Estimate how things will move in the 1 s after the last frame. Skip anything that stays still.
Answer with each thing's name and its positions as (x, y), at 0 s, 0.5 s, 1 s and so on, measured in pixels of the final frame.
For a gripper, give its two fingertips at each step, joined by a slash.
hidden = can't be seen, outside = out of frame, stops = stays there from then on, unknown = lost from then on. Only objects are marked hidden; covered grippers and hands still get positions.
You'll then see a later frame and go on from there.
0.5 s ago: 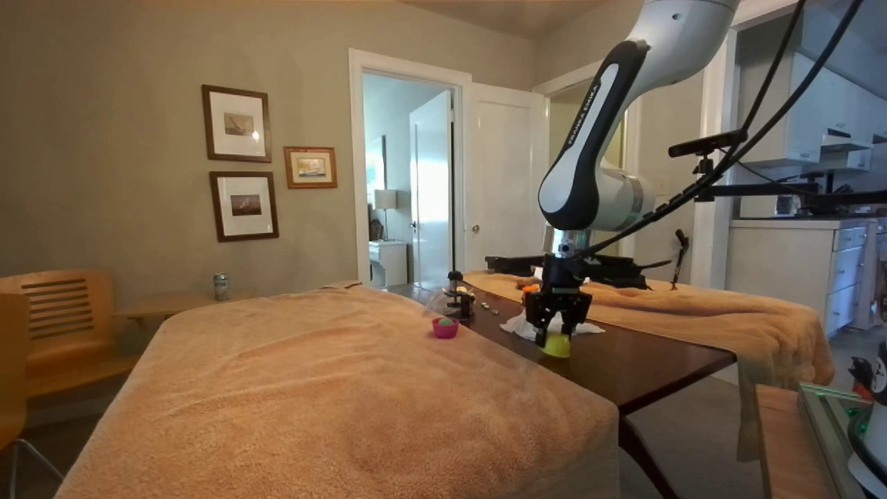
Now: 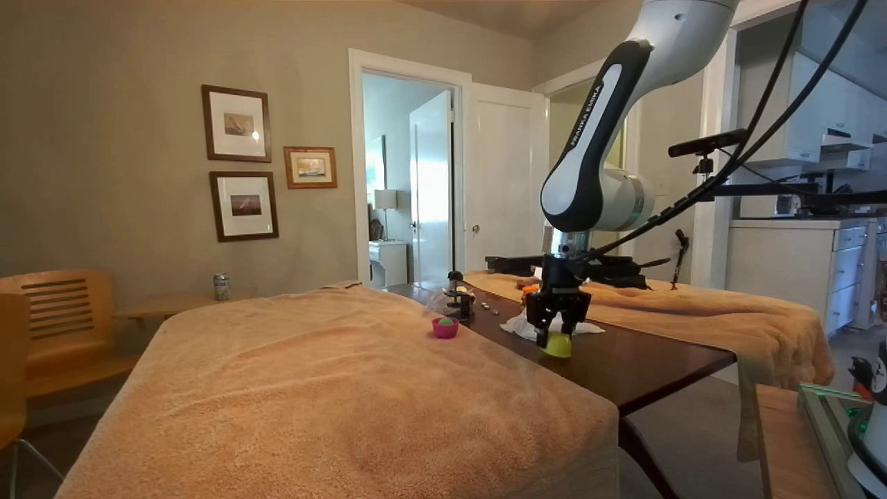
gripper: (564, 343)/(543, 346) (568, 335)/(535, 340) (557, 326)/(523, 331)

